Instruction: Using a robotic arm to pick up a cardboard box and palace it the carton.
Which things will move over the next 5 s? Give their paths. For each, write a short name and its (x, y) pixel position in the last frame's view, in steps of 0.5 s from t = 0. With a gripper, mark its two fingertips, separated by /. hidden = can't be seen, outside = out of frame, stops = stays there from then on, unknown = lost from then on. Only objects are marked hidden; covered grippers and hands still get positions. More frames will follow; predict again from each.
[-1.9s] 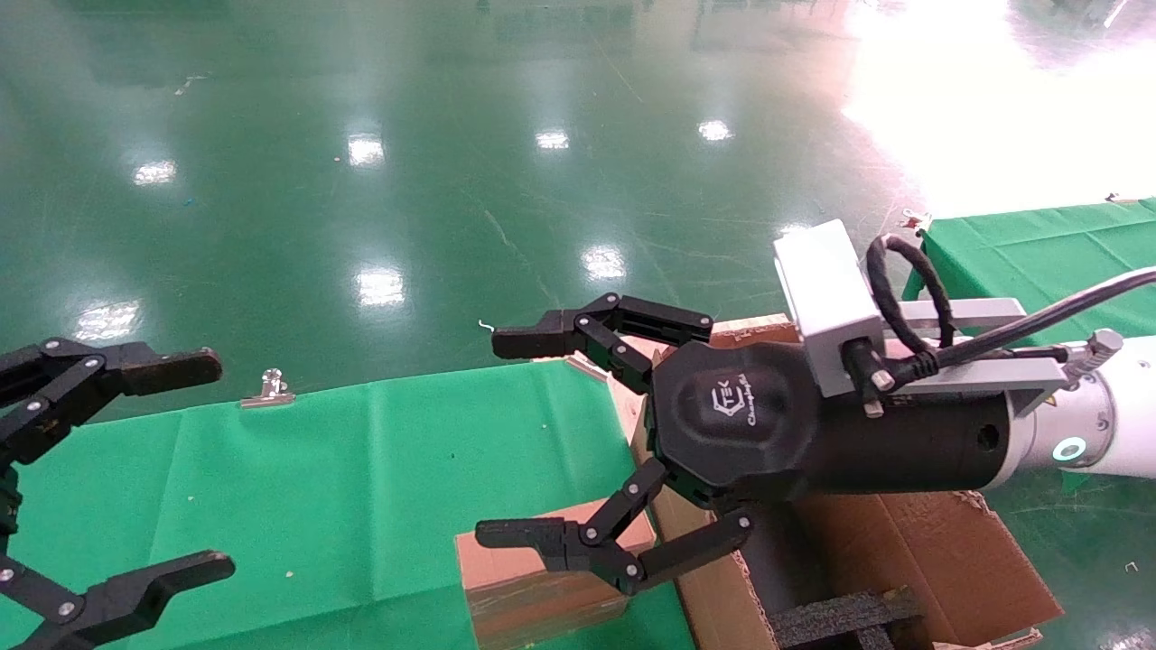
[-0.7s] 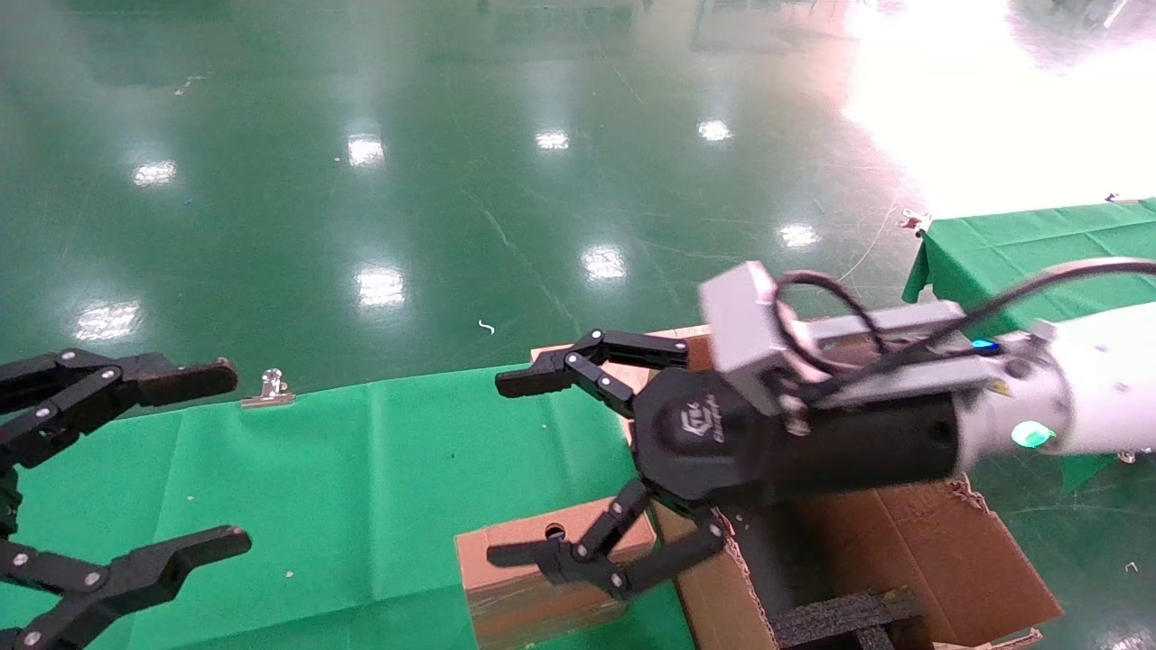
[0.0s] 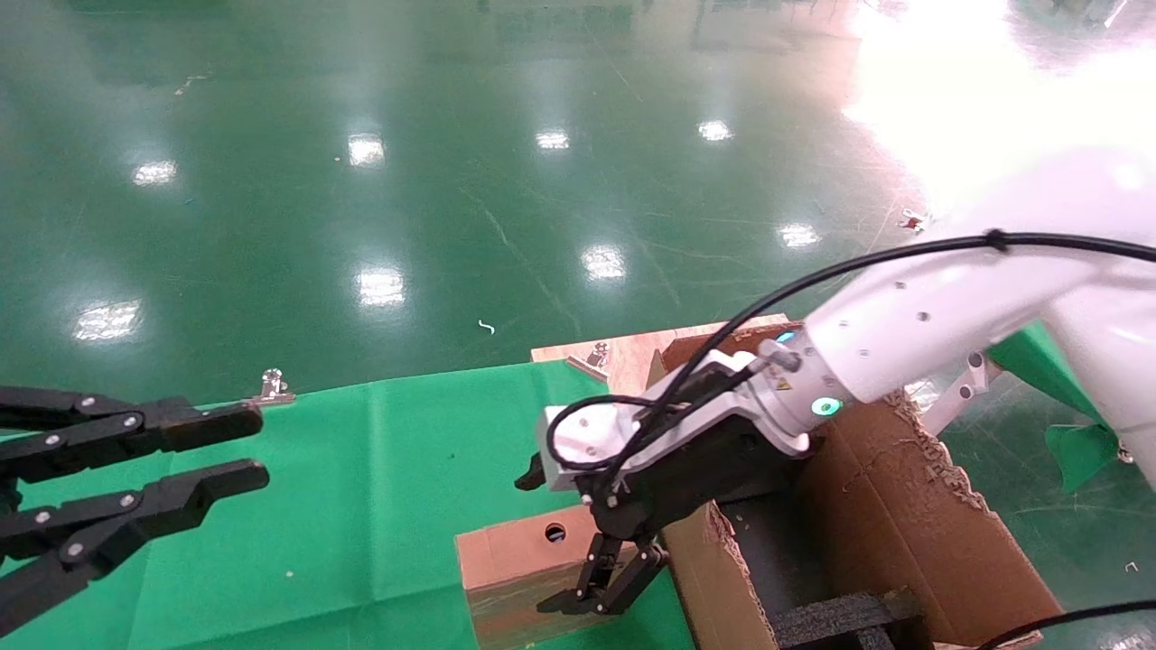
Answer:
small cardboard box: (553, 574) (553, 574) (553, 574) (555, 579) (557, 577) (554, 499) (546, 327) (585, 291) (760, 322) (873, 370) (889, 379)
robot's left gripper: (126, 505)/(122, 445) (129, 480)/(128, 466) (129, 481)/(128, 465) (125, 508)/(120, 442) (103, 557)/(95, 411) (85, 582)/(78, 399) stops
robot's right gripper: (548, 598)/(527, 502) (575, 601)/(542, 516) (585, 609)/(547, 528) (579, 605)/(546, 531) (568, 591)/(548, 543) (547, 473)/(536, 446) (526, 302)/(514, 273) (573, 268)/(562, 240) (759, 295)/(752, 269) (879, 348)/(874, 322) (892, 363)/(889, 337)

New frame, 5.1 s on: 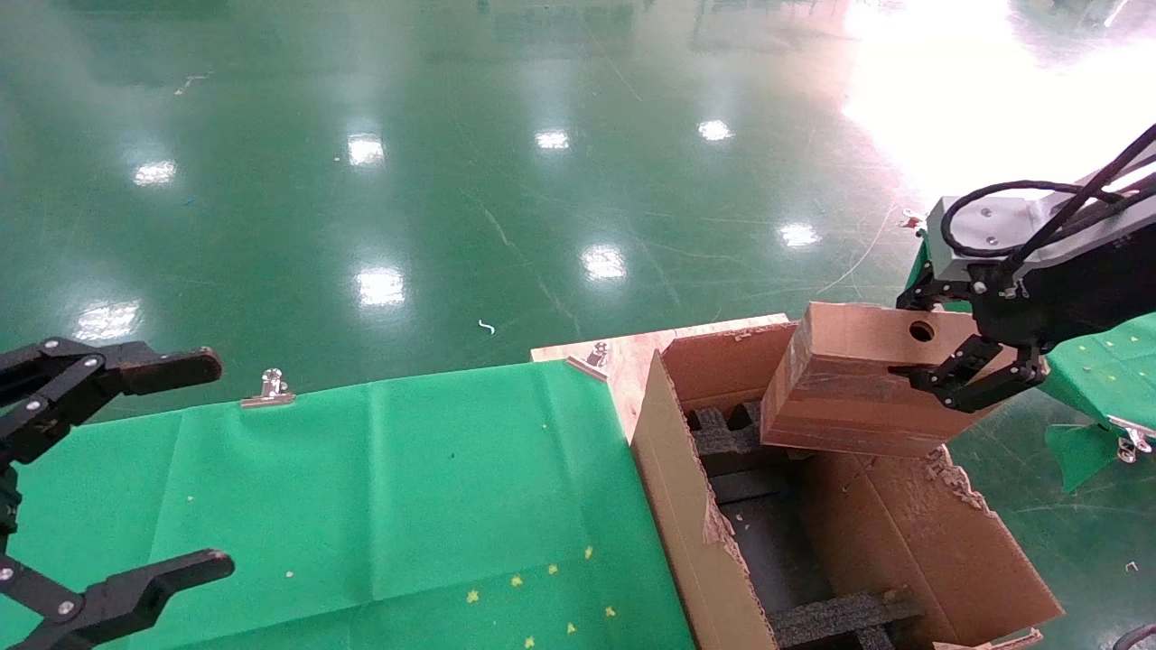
small cardboard box: (889, 379) (910, 393) (954, 415) (964, 429) (938, 444) (916, 454) (901, 468) (887, 484) (877, 499) (871, 512) (867, 519)
robot's right gripper: (891, 362)/(888, 337) (909, 362)/(917, 342) (951, 377)/(970, 366) (951, 389)/(973, 383) (930, 401)/(951, 397) (912, 409)/(931, 404) (902, 428)/(921, 423) (892, 449)/(910, 445) (879, 472)/(896, 468) (873, 496)/(889, 491) (866, 514)/(881, 510)

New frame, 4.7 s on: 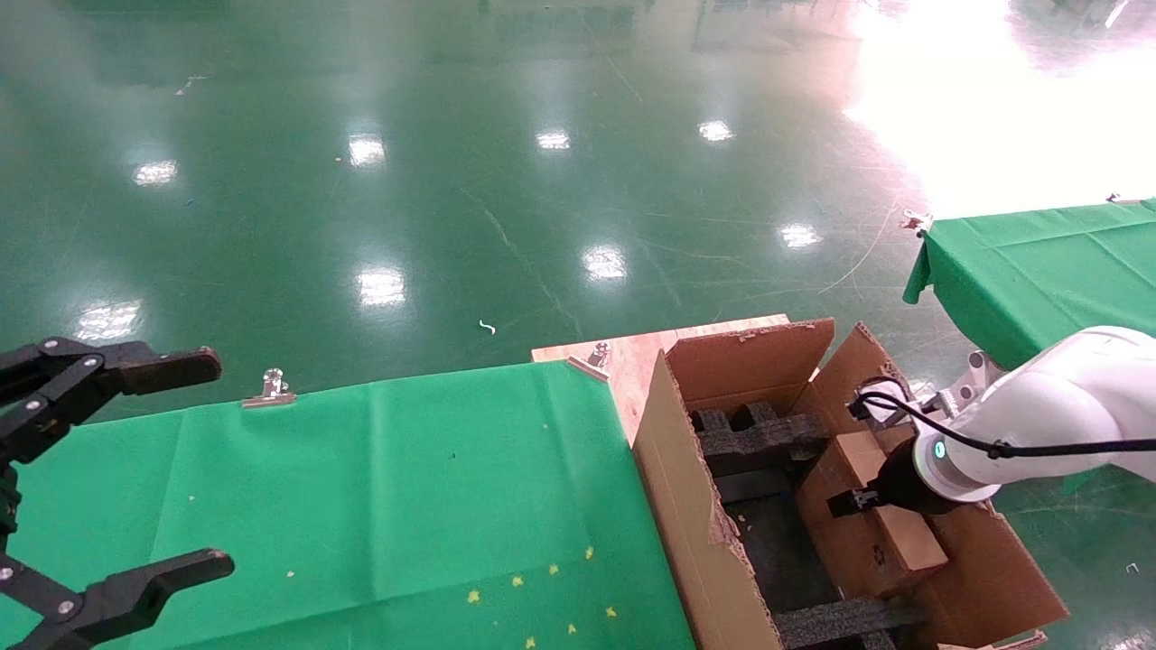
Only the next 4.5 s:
small cardboard box: (869, 516) (866, 520) (863, 524) (824, 529) stops
robot's right gripper: (870, 505)/(886, 501) (865, 515)/(879, 511) (862, 516)/(883, 509) (844, 480)/(889, 468) (769, 349)/(826, 332) (673, 245)/(730, 218) (633, 258)/(688, 228) (554, 334)/(602, 292) (489, 402)/(528, 338) (460, 466)/(484, 361)

